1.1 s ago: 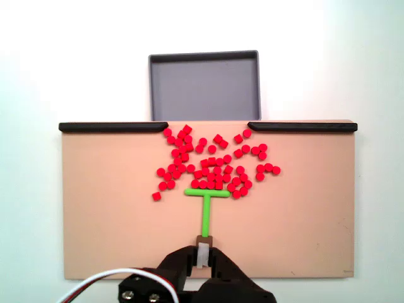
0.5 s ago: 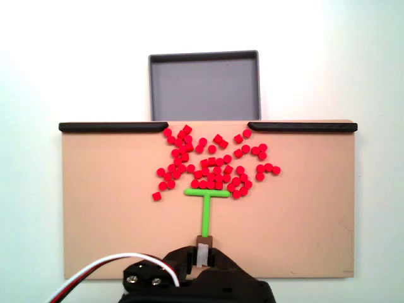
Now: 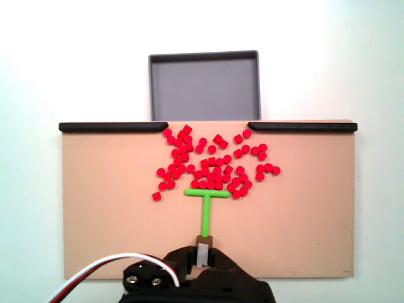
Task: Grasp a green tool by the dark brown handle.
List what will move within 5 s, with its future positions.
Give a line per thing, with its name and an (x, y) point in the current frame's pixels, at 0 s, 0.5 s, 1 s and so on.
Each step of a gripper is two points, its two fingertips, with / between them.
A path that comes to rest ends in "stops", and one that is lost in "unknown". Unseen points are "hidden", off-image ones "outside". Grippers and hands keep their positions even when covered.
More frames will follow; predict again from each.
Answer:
black robot gripper: (199, 244)/(205, 244) (199, 244)/(205, 244) (199, 244)/(205, 244) (203, 259)/(209, 259) (205, 260)/(212, 261) (201, 252)/(215, 254) (183, 250)/(216, 253) (186, 246)/(220, 249) (190, 248)/(218, 249) (194, 249)/(217, 250) (195, 251)/(216, 252)

